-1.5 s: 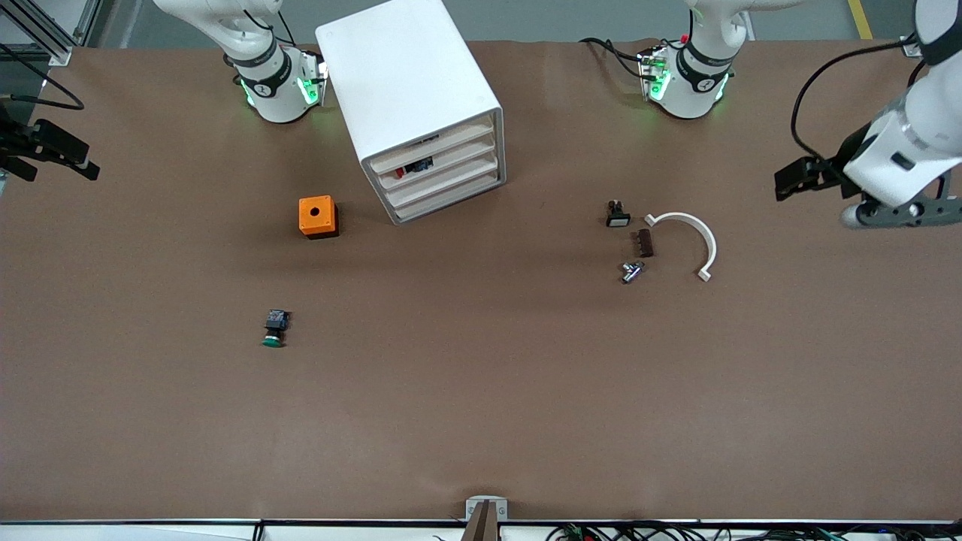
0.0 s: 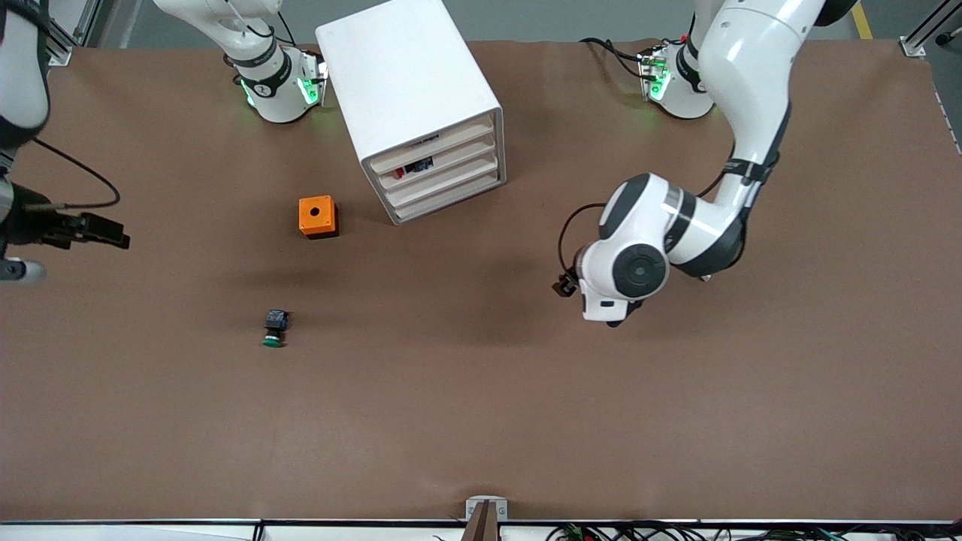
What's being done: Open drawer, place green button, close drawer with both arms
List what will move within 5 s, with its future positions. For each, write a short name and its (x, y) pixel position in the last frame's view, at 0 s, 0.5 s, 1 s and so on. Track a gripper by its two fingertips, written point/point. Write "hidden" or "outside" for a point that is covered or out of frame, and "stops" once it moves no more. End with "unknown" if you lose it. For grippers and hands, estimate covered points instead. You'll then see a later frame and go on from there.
green push button: (275, 328) (275, 328) (275, 328) (275, 328) (275, 328) (276, 320) (277, 306) (279, 292) (314, 271) (378, 245) (436, 221)
white drawer: (433, 156) (433, 156) (433, 156) (433, 156) (433, 156) (437, 165) (444, 179) (451, 193) stops
robot's left gripper: (561, 277)/(591, 246) (515, 248)/(527, 210) (484, 225)/(487, 188) (472, 211)/(467, 181) (463, 194)/(458, 172) (456, 179)/(455, 171) (470, 201)/(469, 197) (480, 223)/(480, 218) (482, 244)/(480, 222) (516, 290)/(511, 254) (568, 305)/(562, 264)
robot's right gripper: (72, 245)/(126, 244) (107, 273)/(157, 275) (191, 289)/(233, 294) (235, 305)/(274, 308) (266, 312)/(303, 316) (276, 316)/(293, 318) (275, 316)/(291, 318) (267, 289)/(284, 294) (338, 234)/(354, 243) (420, 204)/(433, 214) (441, 208)/(452, 219)

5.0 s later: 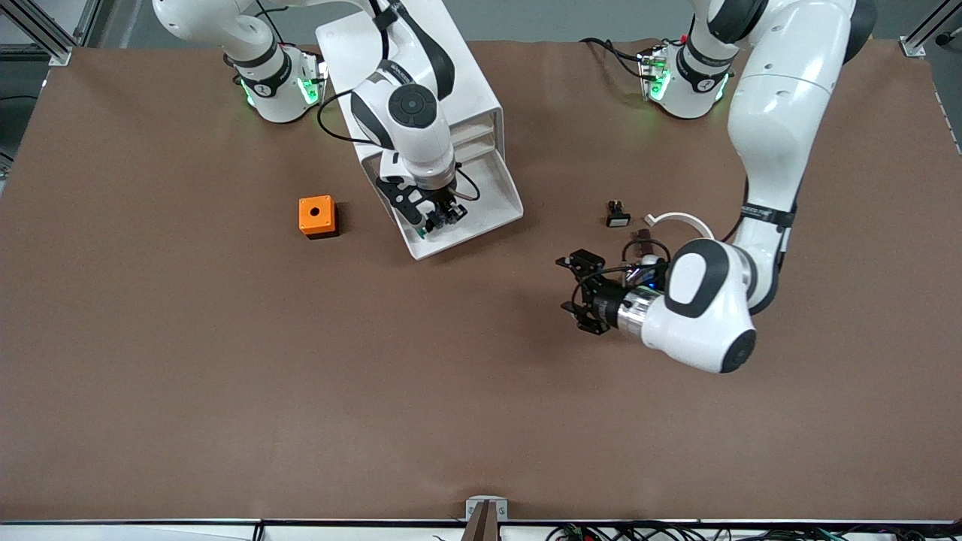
green push button: (436, 221) (439, 225) (439, 225) (439, 225) (439, 225) (439, 225) (439, 225) (437, 223) (430, 209) (422, 190) (419, 183)
white drawer: (454, 200) (454, 200) (454, 200) (454, 200) (454, 200) (454, 200) (454, 200) (452, 197) (445, 182) (436, 163) (433, 156)
robot's left gripper: (562, 302)/(557, 262) (615, 317)/(606, 272) (623, 319)/(623, 269) (601, 322)/(622, 280) (552, 330)/(586, 304) (515, 336)/(552, 318) (482, 308)/(517, 291) (463, 264)/(496, 244) (448, 238)/(481, 219) (434, 214)/(466, 194) (436, 215)/(467, 194)
robot's right gripper: (440, 207)/(452, 219) (447, 206)/(464, 227) (407, 214)/(440, 242) (231, 245)/(277, 259) (83, 253)/(134, 257) (34, 253)/(90, 258) (12, 254)/(72, 258) (33, 235)/(90, 238) (49, 203)/(106, 204) (32, 186)/(91, 188) (18, 171)/(79, 172)

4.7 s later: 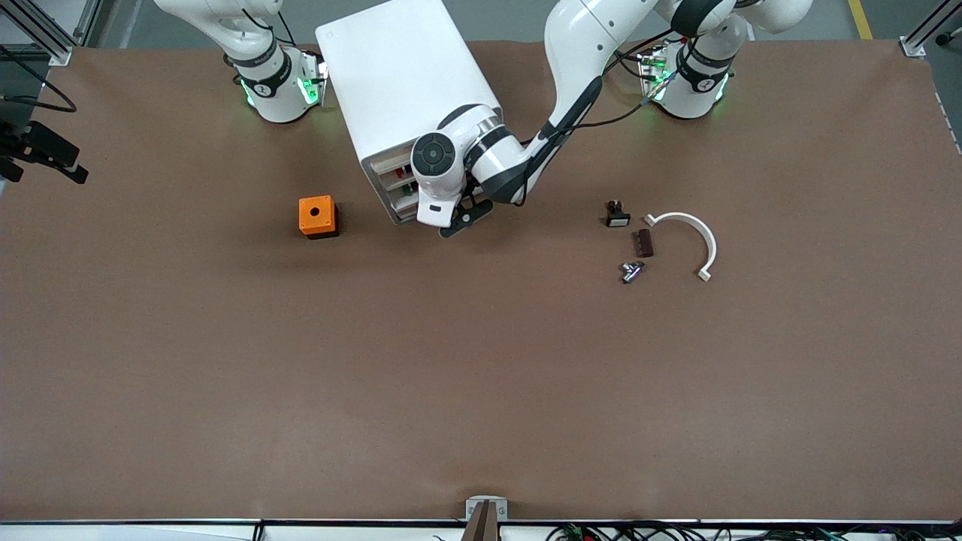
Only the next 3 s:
robot's left gripper: (434, 212)/(465, 192) (443, 230)/(473, 207) (497, 289)/(528, 261) (602, 321)/(637, 290) (715, 314)/(753, 281) (785, 254)/(838, 232) (823, 192)/(888, 181)

